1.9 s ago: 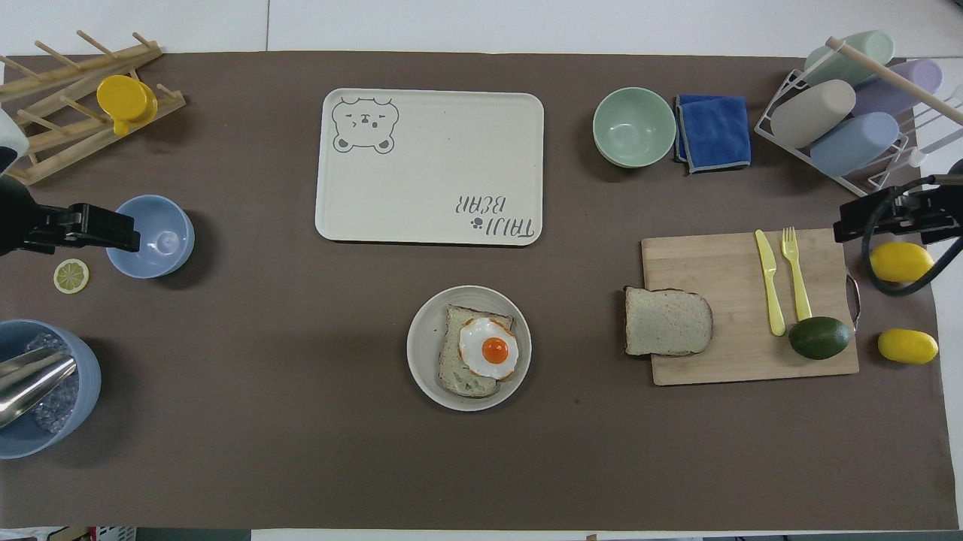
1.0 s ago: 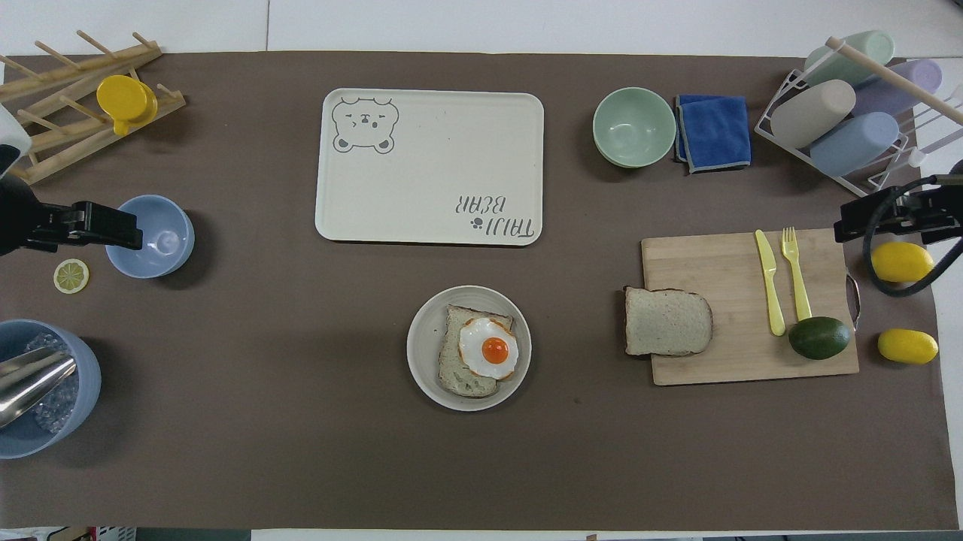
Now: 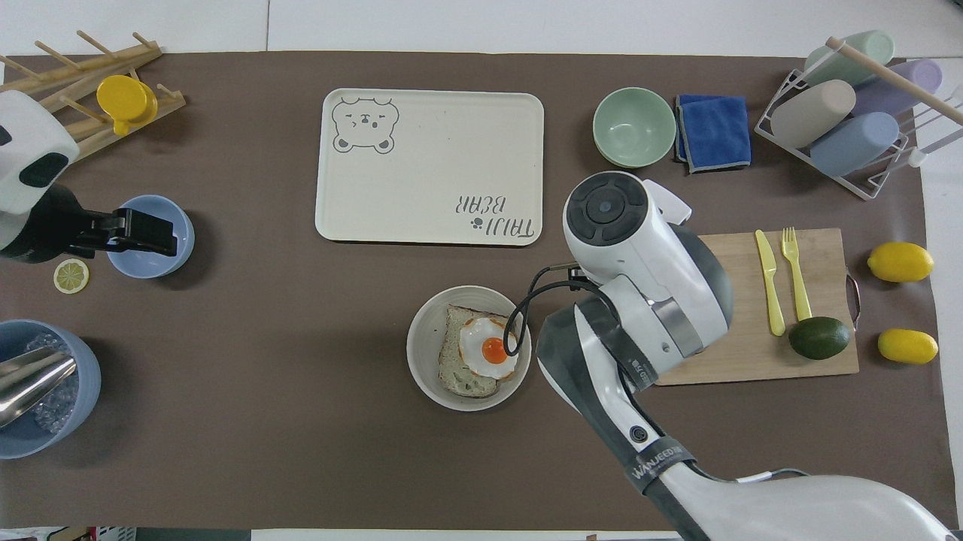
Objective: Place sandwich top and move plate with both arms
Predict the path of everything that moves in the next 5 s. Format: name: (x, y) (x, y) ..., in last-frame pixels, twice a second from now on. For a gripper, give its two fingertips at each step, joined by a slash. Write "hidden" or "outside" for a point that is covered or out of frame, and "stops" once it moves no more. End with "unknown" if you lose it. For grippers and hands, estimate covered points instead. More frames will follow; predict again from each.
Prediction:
plain bread slice: hidden (668, 322) (670, 322) (658, 319) (563, 324) (486, 332) (474, 335) stops
robot's left gripper: (168, 244)/(91, 247) (208, 251)/(137, 253) (207, 251)/(135, 254) (206, 247)/(135, 249) (202, 244)/(131, 248) (201, 242)/(130, 246) (204, 238)/(132, 241) (212, 235)/(142, 240) (303, 276)/(237, 277) (395, 336)/(336, 338) (424, 357)/(382, 363)
robot's right gripper: (657, 280)/(597, 286) (655, 311)/(602, 319) (664, 315)/(623, 324) (649, 320)/(639, 322) (550, 315)/(544, 317) (473, 340)/(467, 341) (459, 338)/(440, 340) (542, 279)/(475, 278) (794, 242)/(713, 240) (887, 261)/(801, 258) (913, 255)/(829, 259)

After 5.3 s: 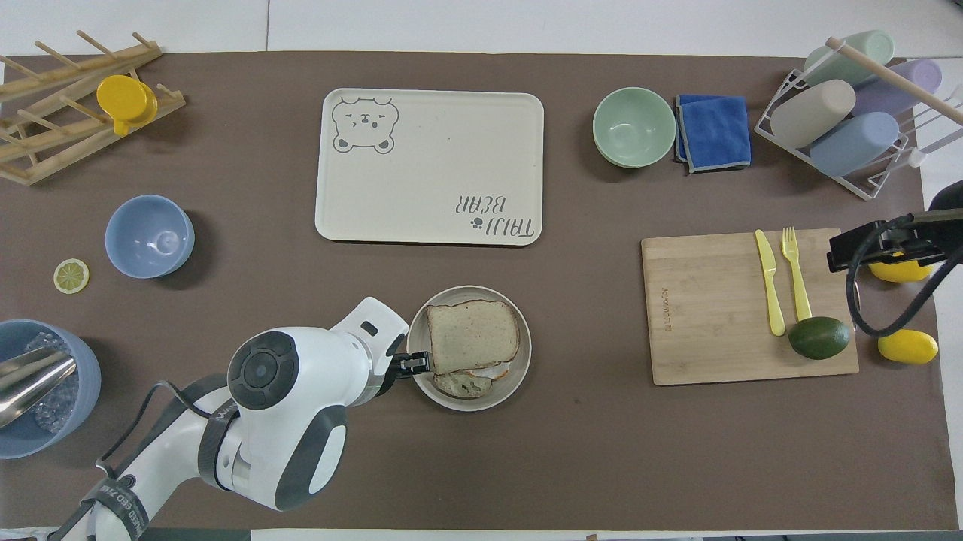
plain bread slice: (472, 335) (472, 335) (472, 335) (473, 335) (475, 330) (448, 260) (425, 158) (413, 131) stops
round white plate: (468, 347) (468, 347) (468, 347) (468, 347) (470, 344) (439, 281) (420, 179) (411, 151) stops
bread slice with egg topping: (472, 352) (472, 352) (472, 352) (473, 352) (470, 349) (435, 288) (417, 188) (410, 157) stops
fried egg: (489, 347) (489, 347) (489, 347) (489, 348) (487, 348) (459, 285) (438, 182) (428, 152) stops
robot's left gripper: (423, 361)/(389, 367) (422, 361)/(391, 366) (432, 361)/(403, 366) (428, 361)/(410, 364) (419, 356)/(417, 356) (378, 291)/(376, 291) (360, 188)/(357, 189) (354, 161)/(352, 162) (359, 152)/(337, 162) (265, 129)/(210, 148) (172, 159)/(98, 177)
robot's right gripper: (918, 255)/(835, 261) (921, 259)/(837, 264) (938, 260)/(854, 263) (941, 260)/(856, 263) (939, 260)/(855, 263) (935, 260)/(850, 263) (934, 259)/(849, 263) (936, 260)/(851, 263) (934, 260)/(849, 263) (924, 260)/(841, 263) (920, 260)/(838, 263)

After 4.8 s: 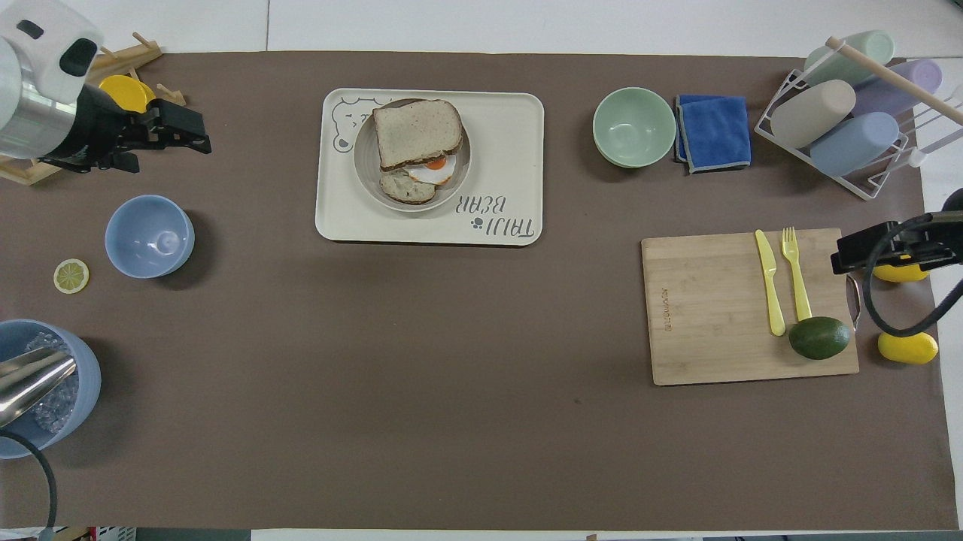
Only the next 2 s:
robot's left gripper: (200, 142)/(133, 160) (152, 220)/(72, 232) (145, 248)/(69, 256) (125, 242)/(43, 247) (130, 239)/(47, 242)

